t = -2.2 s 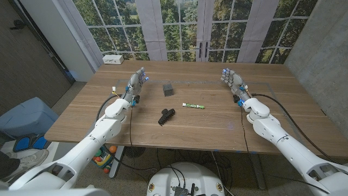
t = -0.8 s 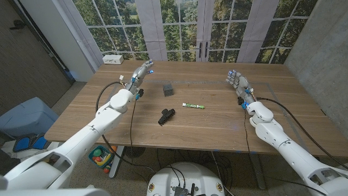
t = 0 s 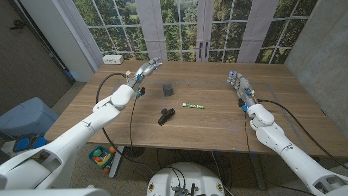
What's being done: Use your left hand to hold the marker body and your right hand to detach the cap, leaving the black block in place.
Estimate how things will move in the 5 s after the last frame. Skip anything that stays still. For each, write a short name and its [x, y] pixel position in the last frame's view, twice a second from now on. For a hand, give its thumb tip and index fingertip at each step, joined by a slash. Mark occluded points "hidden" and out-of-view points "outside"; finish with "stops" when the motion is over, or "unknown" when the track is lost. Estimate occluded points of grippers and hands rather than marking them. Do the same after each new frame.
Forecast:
left robot hand: [158, 68]/[162, 64] [169, 67]/[167, 59] [174, 70]/[173, 60] [179, 72]/[178, 62] [182, 77]/[183, 65] [182, 83]/[187, 70] [182, 87]/[188, 75] [182, 90]/[188, 79] [182, 93]/[188, 83] [182, 96]/[188, 87] [183, 99]/[188, 90]

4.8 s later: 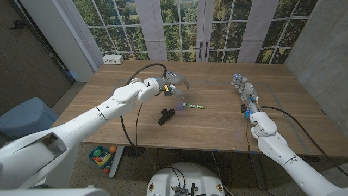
green and white marker body: [191, 106] [191, 106] [191, 106] [191, 106] [192, 106] [192, 106] [192, 106] [192, 106] [191, 105] [190, 102] [188, 95]
green marker cap: [202, 107] [202, 107] [202, 107] [202, 107] [202, 107] [202, 107] [202, 107] [201, 107] [201, 107] [200, 102] [199, 94]
left robot hand: [183, 98]/[188, 89] [184, 101]/[189, 91] [184, 103]/[187, 95] [185, 105]/[187, 99] [186, 106]/[187, 101] [186, 107]/[187, 102] [186, 108]/[186, 103] [186, 107]/[186, 103] [185, 106]/[186, 102] [184, 104]/[184, 100] [182, 97]/[183, 93]

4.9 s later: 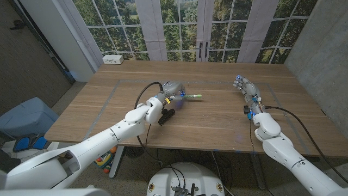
green and white marker body: [188, 96] [188, 88] [189, 81] [190, 79] [191, 78] [193, 78] stops
green marker cap: [198, 96] [199, 87] [199, 79] [200, 77] [202, 77] stops
left robot hand: [182, 98]/[183, 94] [182, 91]/[182, 87] [182, 84]/[182, 80] [182, 82]/[182, 77] [183, 81]/[185, 76] [185, 81]/[186, 76] [186, 81]/[186, 76] stops
right robot hand: [234, 85]/[238, 77] [232, 85]/[235, 76] [230, 84]/[232, 76] [227, 82]/[228, 75] [223, 81]/[224, 74] [218, 81]/[218, 73] [213, 81]/[212, 72] [209, 80]/[209, 71] [206, 79]/[206, 71] [204, 79]/[203, 72] [203, 77]/[201, 73]

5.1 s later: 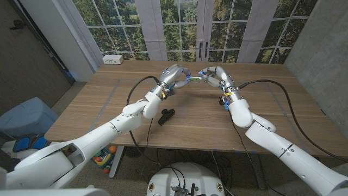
green and white marker body: [195, 79] [193, 77] [193, 77] [193, 76] [192, 76] [191, 76] [191, 76] [189, 78] [187, 82] [182, 85] [179, 90]
green marker cap: [204, 78] [203, 76] [203, 76] [203, 75] [203, 74] [206, 74] [210, 75] [214, 78] [216, 82] [215, 86] [213, 90]
left robot hand: [187, 82]/[188, 77] [185, 81]/[186, 75] [185, 80]/[186, 75] [184, 80]/[185, 75] [184, 80]/[184, 75] [183, 80]/[183, 75] [182, 80]/[182, 75] [181, 82]/[181, 77] [178, 86]/[178, 81] [175, 90]/[174, 85] [173, 93]/[170, 88]
right robot hand: [203, 77]/[200, 73] [204, 77]/[202, 72] [205, 78]/[203, 72] [205, 78]/[203, 73] [205, 77]/[203, 72] [208, 77]/[205, 72] [212, 78]/[209, 73] [216, 80]/[213, 76] [218, 85]/[214, 81] [216, 88]/[214, 85] [214, 91]/[212, 88]

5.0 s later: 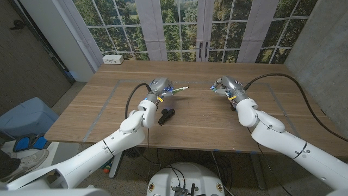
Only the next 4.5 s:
green and white marker body: [179, 90] [176, 94] [174, 97] [173, 99] stops
green marker cap: [213, 90] [212, 93] [212, 96] [213, 99] stops
left robot hand: [172, 94]/[170, 89] [170, 97]/[168, 93] [168, 100]/[167, 95] [167, 102]/[165, 98] [167, 103]/[166, 97] [168, 102]/[168, 93] [172, 96]/[170, 85] [175, 86]/[170, 78] [172, 80]/[168, 72] [171, 77]/[168, 69]
right robot hand: [214, 91]/[212, 88] [213, 94]/[211, 91] [213, 97]/[211, 94] [213, 100]/[212, 97] [212, 100]/[213, 95] [210, 98]/[214, 90] [208, 94]/[213, 86] [208, 88]/[212, 82] [211, 84]/[213, 78] [213, 81]/[214, 77]

